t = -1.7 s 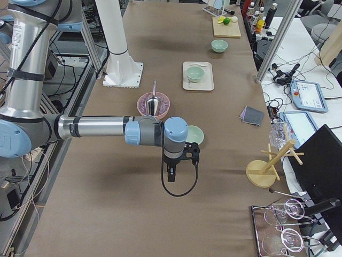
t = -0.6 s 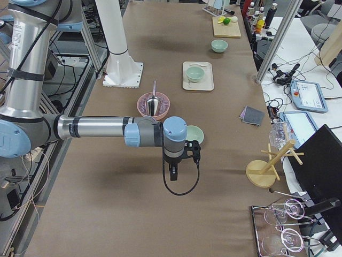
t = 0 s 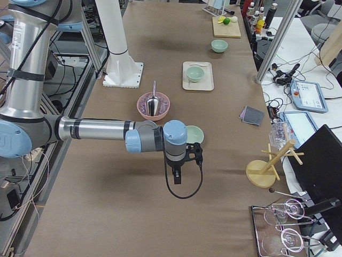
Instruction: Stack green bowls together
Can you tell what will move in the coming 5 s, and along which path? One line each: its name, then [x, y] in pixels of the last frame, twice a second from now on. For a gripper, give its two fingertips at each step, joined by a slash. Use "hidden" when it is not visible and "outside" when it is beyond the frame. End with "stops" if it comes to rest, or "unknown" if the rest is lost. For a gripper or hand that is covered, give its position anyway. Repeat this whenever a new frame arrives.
robot's left gripper: outside outside outside/[202, 1] [211, 15]/[209, 19] [213, 32]/[212, 36] [215, 38]/[214, 40] [216, 39]/[216, 41] [219, 39]/[219, 41] [221, 38]/[221, 39] [222, 39]/[222, 41] [221, 41]/[221, 42]
robot's right gripper: [175, 162]/[177, 180] [184, 159]/[189, 176] [196, 146]/[201, 162] [202, 137]/[204, 152] [202, 135]/[203, 150] stops

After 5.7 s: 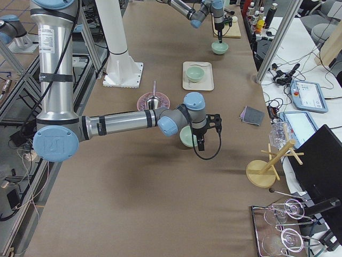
light green bowl: [220, 48] [220, 47] [220, 46] [214, 50] [206, 55] [204, 60] [201, 65] [198, 69] [197, 70] stops
robot's left gripper: [220, 42]/[220, 43] [220, 42]/[220, 43] [221, 41]/[221, 42] [217, 38]/[217, 38] [206, 49]/[206, 50] [200, 61]/[200, 61] [199, 63]/[199, 64] [198, 63]/[198, 64] [197, 63]/[197, 63] stops

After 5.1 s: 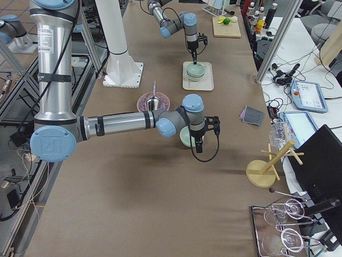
light green bowl: [192, 136] [192, 136] [192, 136] [192, 136] [192, 136] [192, 136] [192, 136] [192, 136] [193, 134] [195, 129] [203, 109]
robot's left gripper: [195, 64]/[195, 64] [194, 65]/[194, 65] [194, 65]/[194, 66] [193, 63]/[194, 66] [195, 43]/[194, 49] [199, 24]/[196, 29] [200, 20]/[197, 26] [200, 20]/[197, 26] [200, 20]/[197, 26] [201, 19]/[198, 25] [204, 4]/[201, 9]
robot's right gripper: [199, 137]/[200, 152] [199, 137]/[200, 152] [199, 137]/[200, 152] [199, 137]/[200, 152] [198, 137]/[199, 152] [194, 137]/[194, 151] [190, 140]/[190, 151] [190, 144]/[190, 150] [190, 144]/[190, 148] [193, 141]/[193, 142] [205, 119]/[205, 120]

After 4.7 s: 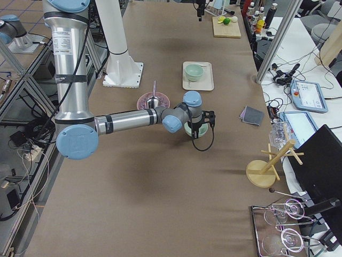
light green bowl: [196, 127] [206, 100] [203, 80] [199, 72] [196, 69] [193, 67] [193, 69] stops
robot's left gripper: [202, 16]/[200, 21] outside/[201, 3] outside outside stops
robot's right gripper: [197, 136]/[197, 137] [206, 109]/[206, 110] [202, 87]/[202, 87] [194, 75]/[194, 75] [192, 70]/[192, 70] [190, 71]/[190, 72] [190, 73]/[190, 74] [192, 74]/[191, 74] [192, 74]/[191, 75] [192, 75]/[192, 75] [196, 72]/[194, 78]

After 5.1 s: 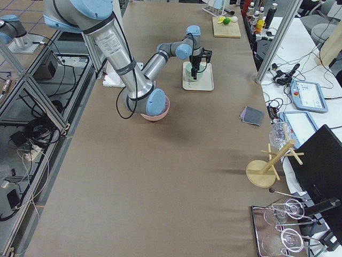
robot's right gripper: [197, 72]/[195, 79] [206, 80]/[205, 90] [203, 103]/[204, 114] [190, 133]/[193, 146] [171, 156]/[172, 173] [166, 164]/[166, 181] [168, 163]/[167, 180] stops

